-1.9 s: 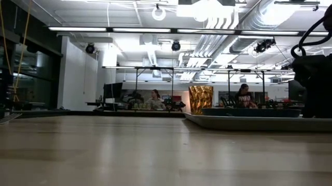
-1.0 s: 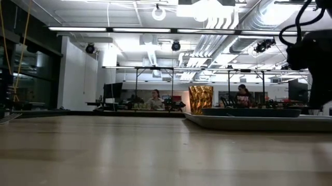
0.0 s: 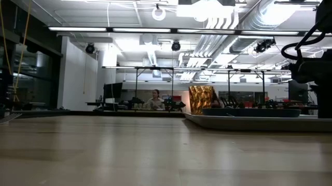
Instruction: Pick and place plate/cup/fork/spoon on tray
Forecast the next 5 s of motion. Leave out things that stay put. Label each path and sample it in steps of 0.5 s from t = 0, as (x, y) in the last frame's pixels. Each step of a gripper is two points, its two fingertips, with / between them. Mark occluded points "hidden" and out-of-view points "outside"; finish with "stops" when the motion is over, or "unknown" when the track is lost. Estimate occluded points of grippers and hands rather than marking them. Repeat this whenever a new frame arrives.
fork with wooden handle: (9, 119) (9, 119) (9, 119) (9, 119) (9, 119) (9, 119) (11, 119) (13, 120) (15, 121) (16, 121) (36, 96)
robot's left gripper: outside outside (133, 10)/outside (30, 76)/(43, 75) outside/(4, 102) outside outside outside outside outside (23, 95)/(24, 95)
robot's right gripper: (322, 127)/(322, 127) outside (274, 49)/(274, 49) (274, 56)/(274, 56) (275, 57)/(275, 57) (277, 60)/(277, 60) (277, 60)/(277, 60) (277, 60)/(277, 60) (277, 60)/(277, 60) (276, 60)/(276, 60) (272, 55)/(272, 55)

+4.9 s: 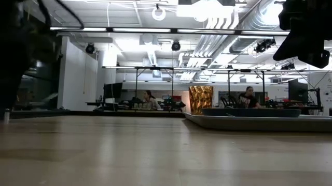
fork with wooden handle: (25, 105) (83, 59) (147, 57) (176, 58) (184, 54) (184, 44) (249, 45) (305, 50) (301, 84) (295, 112) (288, 115)
robot's left gripper: (3, 109)/(4, 109) (105, 47)/(105, 47) (179, 47)/(180, 47) (193, 49)/(193, 49) (202, 51)/(203, 51) (200, 51)/(204, 48) outside outside outside outside outside
robot's right gripper: (275, 59)/(275, 59) (248, 14)/(248, 16) (208, 22)/(212, 40) (204, 29)/(209, 47) (204, 36)/(208, 49) (206, 44)/(206, 45) (236, 35)/(236, 35) (263, 37)/(263, 37) (263, 85)/(263, 85) (258, 104)/(258, 104) (250, 107)/(250, 107)

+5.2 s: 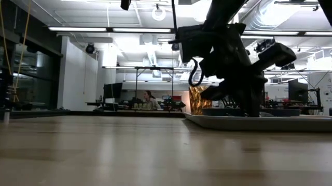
robot's right gripper: (255, 118)/(255, 118) (258, 120)/(253, 121) (264, 117)/(252, 121) (282, 95)/(281, 96) (271, 106)/(271, 106) (257, 118)/(257, 118) (253, 118)/(253, 118) (271, 124)/(271, 124) (301, 115)/(301, 115) (299, 123)/(299, 123) (302, 115)/(302, 115)

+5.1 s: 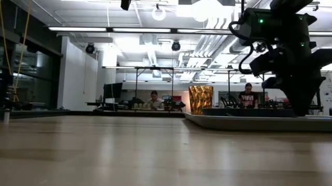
robot's right gripper: (300, 115)/(300, 115) (310, 121)/(310, 121) (301, 122)/(301, 122) (287, 121)/(287, 121) (287, 121)/(287, 121) (284, 121)/(284, 121) (284, 121)/(284, 121) (284, 122)/(284, 122) (285, 122)/(285, 122) (291, 122)/(291, 122) (287, 121)/(287, 121)

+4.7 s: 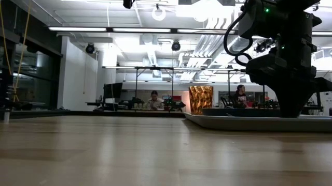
robot's left gripper: outside outside outside outside (116, 7)/(116, 7) (92, 17)/(92, 17) (84, 23)/(84, 23) (83, 42)/(83, 42) stops
robot's right gripper: (289, 122)/(289, 122) (284, 115)/(284, 115) (273, 59)/(273, 59) outside outside outside outside outside outside outside outside

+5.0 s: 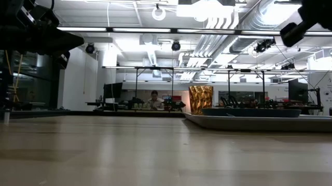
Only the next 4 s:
robot's right gripper: outside (270, 43)/(270, 43) (270, 46)/(270, 46) stops

